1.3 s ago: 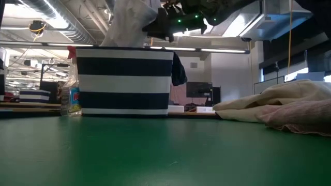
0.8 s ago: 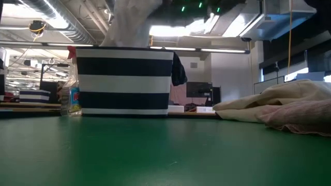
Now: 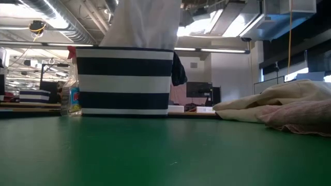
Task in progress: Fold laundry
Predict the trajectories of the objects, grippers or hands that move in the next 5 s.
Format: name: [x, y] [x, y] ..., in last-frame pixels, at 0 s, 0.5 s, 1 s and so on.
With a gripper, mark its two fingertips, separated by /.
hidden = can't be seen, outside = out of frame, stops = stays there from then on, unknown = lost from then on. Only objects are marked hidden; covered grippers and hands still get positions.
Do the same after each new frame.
white cloth garment: [144, 25] [178, 30] [212, 36] [246, 41] [230, 48] [219, 52] [218, 54] [217, 56] [207, 47] [181, 34] [142, 47]

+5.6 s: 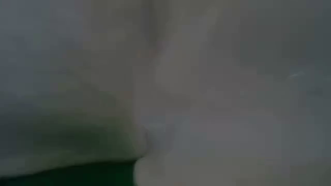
white cloth garment: [165, 88] [163, 97] [160, 107] [158, 116] [158, 118] [158, 120] [158, 121] [158, 129] [158, 137] [159, 138] [160, 139]
left gripper: outside outside outside [107, 77]/[110, 76] [92, 58]/[99, 58] [69, 52]/[79, 51] [17, 92]/[23, 91] outside outside outside outside
right gripper: outside outside outside [203, 71]/[205, 73] [202, 50]/[202, 57] [204, 40]/[204, 49] [222, 73]/[225, 77] [237, 68]/[243, 72] [260, 78]/[266, 82] outside outside

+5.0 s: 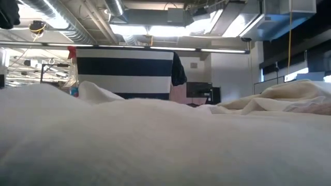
white cloth garment: [160, 139] [164, 110] [165, 93] stops

